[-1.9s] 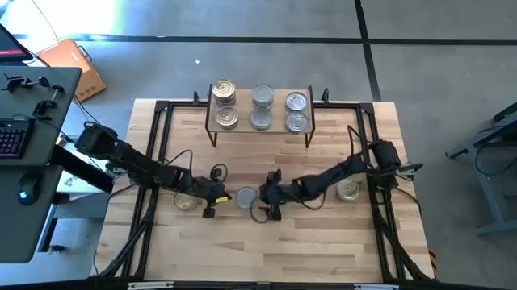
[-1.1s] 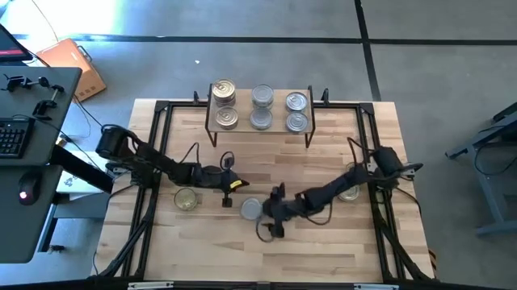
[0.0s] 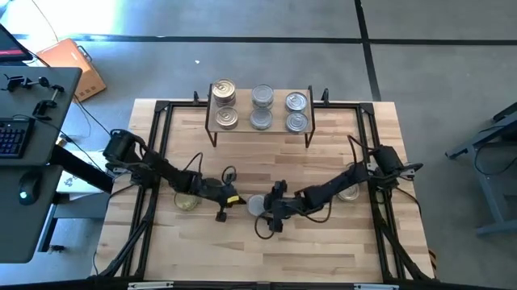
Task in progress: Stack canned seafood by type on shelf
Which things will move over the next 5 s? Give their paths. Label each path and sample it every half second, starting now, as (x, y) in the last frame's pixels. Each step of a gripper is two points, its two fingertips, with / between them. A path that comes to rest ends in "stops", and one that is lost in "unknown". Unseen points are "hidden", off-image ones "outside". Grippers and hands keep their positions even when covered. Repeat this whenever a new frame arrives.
robot's left gripper: (246, 203)/(246, 203) (246, 193)/(246, 193) (256, 194)/(256, 194) (261, 194)/(261, 194) (259, 189)/(259, 189) (259, 191)/(259, 191) (259, 190)/(259, 190) (258, 189)/(258, 189) stops
robot's right gripper: (261, 218)/(263, 199) (263, 217)/(271, 200) (261, 216)/(269, 198) (261, 217)/(268, 200) (261, 218)/(268, 200) (261, 218)/(268, 200) (262, 219)/(266, 200) (264, 216)/(261, 198) (262, 209)/(259, 195) (257, 201)/(257, 190) (262, 203)/(262, 197)

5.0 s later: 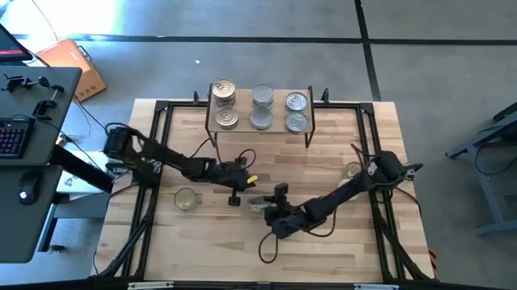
silver can: (259, 203) (263, 200) (261, 192) (258, 191) (254, 181) (252, 169) (254, 151) (257, 133) (260, 118) stops
robot's left gripper: (255, 187)/(255, 187) (253, 199)/(253, 199) (258, 190)/(256, 203) (261, 184)/(260, 193) (261, 187)/(260, 193) (253, 163)/(253, 168) (259, 122)/(260, 128) (260, 115)/(261, 121) (261, 112)/(262, 120) (264, 111)/(264, 123) (263, 110)/(262, 124)
robot's right gripper: (262, 203)/(262, 197) (268, 201)/(270, 195) (264, 194)/(266, 188) (262, 192)/(264, 185) (263, 191)/(265, 185) (286, 195)/(293, 184) stops

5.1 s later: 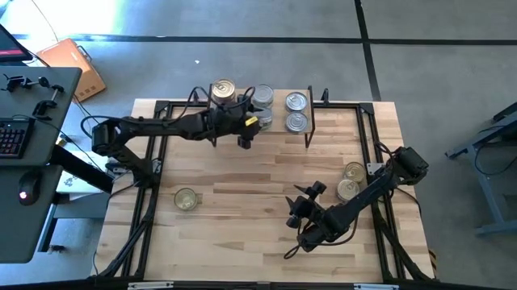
pale gold can with blue label: (347, 189) (347, 189) (347, 189) (347, 189) (347, 189) (347, 189) (347, 189) (347, 189) hidden hidden (279, 197)
robot's left gripper: (263, 110)/(262, 125) (260, 110)/(260, 125) (259, 110)/(260, 126) (259, 109)/(260, 126) (259, 119)/(260, 137) (264, 174)/(261, 191) (232, 198)/(228, 216) (216, 192)/(216, 208) (216, 187)/(217, 204) stops
robot's right gripper: (286, 196)/(294, 186) (286, 194)/(293, 184) (286, 194)/(293, 184) (285, 194)/(293, 184) (285, 195)/(293, 184) (286, 199)/(293, 189) (294, 210)/(298, 199) (306, 205)/(310, 193) (351, 189)/(352, 187) (332, 190)/(333, 190) (284, 193)/(284, 193)

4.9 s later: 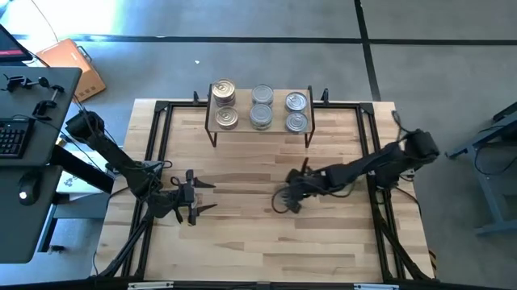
pale gold can with blue label: (290, 196) (238, 200) (234, 200) (233, 200) (233, 200) (234, 201) (233, 199) (232, 196) stops
robot's left gripper: (216, 188)/(217, 204) (216, 188)/(217, 204) (218, 194)/(218, 211) (216, 190)/(216, 205) (225, 208)/(222, 223) (223, 199)/(222, 215) (225, 203)/(222, 218) (227, 210)/(223, 226) (234, 180)/(235, 192) (229, 182)/(230, 189) (230, 182)/(230, 185)
robot's right gripper: (292, 193)/(292, 193) (247, 197)/(247, 197) (234, 195)/(234, 195) (249, 209)/(249, 209) (247, 195)/(247, 195) (254, 191)/(254, 191) (247, 204)/(247, 204) (250, 187)/(250, 187) (248, 196)/(248, 196) stops

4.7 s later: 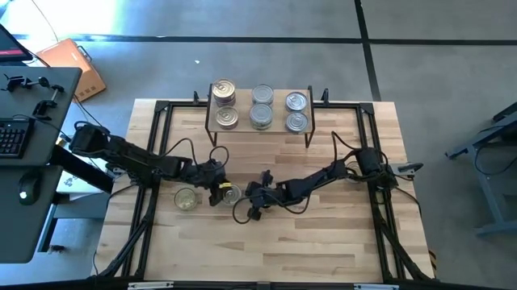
pale gold can with blue label: (231, 195) (231, 194) (231, 194) (232, 194) (233, 193) (232, 193) (232, 192) (233, 193) (234, 194) (238, 189) (234, 156)
robot's left gripper: (229, 184)/(230, 188) (226, 186)/(226, 190) (228, 203)/(226, 209) (229, 197)/(227, 204) (228, 203)/(228, 203) (228, 203)/(228, 204) (230, 200)/(230, 200) (232, 198)/(232, 198) (233, 198)/(233, 198) (222, 192)/(221, 198) (211, 190)/(210, 197)
robot's right gripper: (247, 198)/(247, 198) (246, 198)/(246, 198) (246, 198)/(246, 198) (246, 198)/(246, 198) (246, 200)/(246, 200) (241, 211)/(241, 208) (241, 212)/(237, 198) (239, 204)/(235, 193) (237, 200)/(235, 192) (242, 202)/(241, 194) (234, 167)/(234, 158)

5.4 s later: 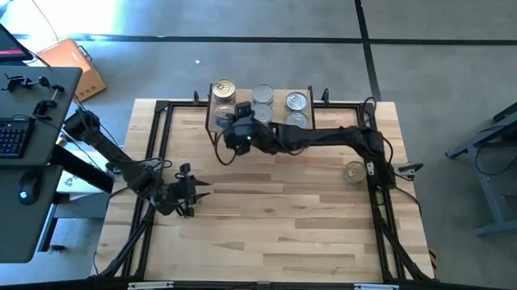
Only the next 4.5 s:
gold pull-tab can: (186, 199) (186, 199) (186, 199) (186, 199) (186, 199) (186, 199) (190, 199) (199, 198) (208, 197) (224, 198)
robot's left gripper: (210, 185)/(210, 192) (210, 185)/(210, 192) (210, 185)/(210, 192) (210, 185)/(210, 192) (209, 186)/(210, 193) (206, 190)/(206, 198) (187, 196)/(188, 203) (188, 196)/(190, 202) (207, 195)/(208, 200) (233, 200)/(233, 204)
robot's right gripper: (228, 126)/(228, 117) (229, 125)/(229, 114) (227, 124)/(227, 111) (224, 125)/(224, 111) (224, 147)/(224, 131) (238, 204)/(235, 189) (247, 208)/(249, 193) (292, 202)/(297, 190) (287, 201)/(292, 190) (277, 199)/(282, 187)

